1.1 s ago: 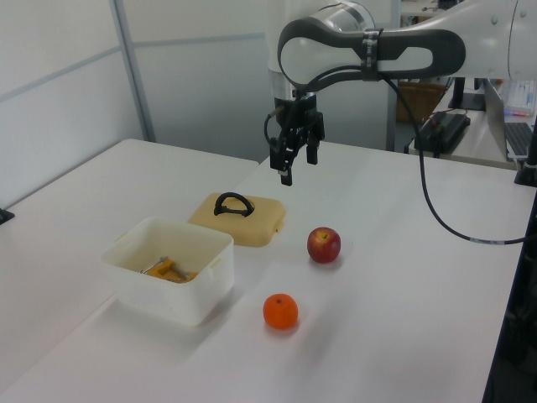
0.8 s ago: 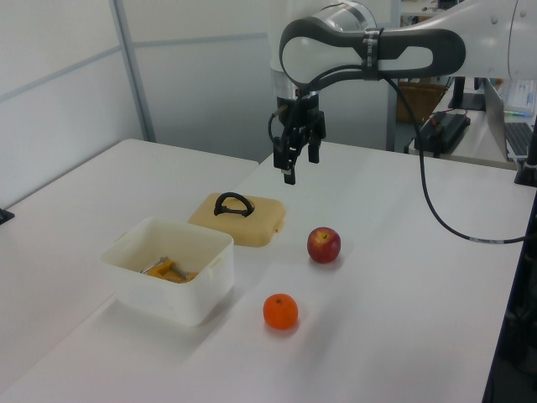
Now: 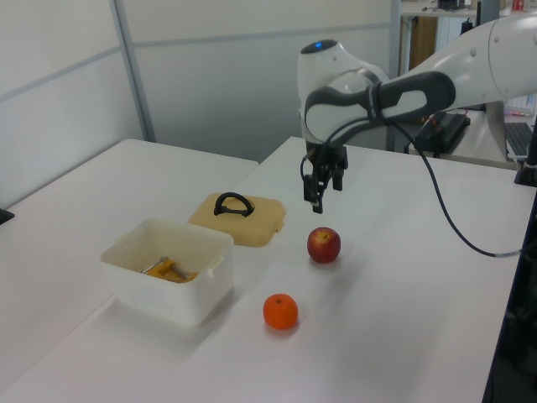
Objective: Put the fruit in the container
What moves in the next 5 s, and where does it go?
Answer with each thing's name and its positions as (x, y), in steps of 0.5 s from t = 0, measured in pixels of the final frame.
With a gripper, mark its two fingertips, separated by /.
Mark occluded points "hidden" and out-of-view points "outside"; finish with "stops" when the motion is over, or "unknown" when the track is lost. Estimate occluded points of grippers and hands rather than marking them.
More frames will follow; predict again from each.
red apple: (324, 245) (324, 245) (325, 243) (324, 243) (300, 214) (248, 203) (203, 243) (170, 259) (156, 255) stops
gripper: (336, 190)/(318, 211) (338, 213)/(322, 236) (336, 222)/(319, 246) (335, 232)/(319, 255) (317, 211)/(296, 229) (266, 194)/(237, 203) (227, 228)/(194, 236) (235, 231)/(201, 247) (274, 253)/(250, 280) (289, 286)/(270, 317) (294, 298)/(278, 330)

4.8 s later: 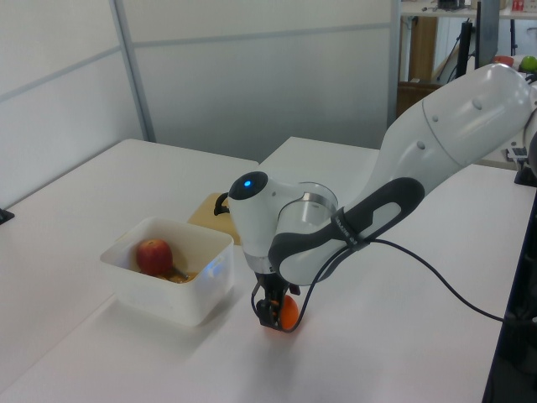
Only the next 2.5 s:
orange: (281, 312) (267, 288) (221, 230) (201, 254) (196, 263) (196, 265)
gripper: (294, 295)/(278, 327) (279, 283)/(263, 308) (236, 231)/(208, 245) (227, 232)/(193, 244) (232, 232)/(197, 248) (268, 227)/(244, 252)

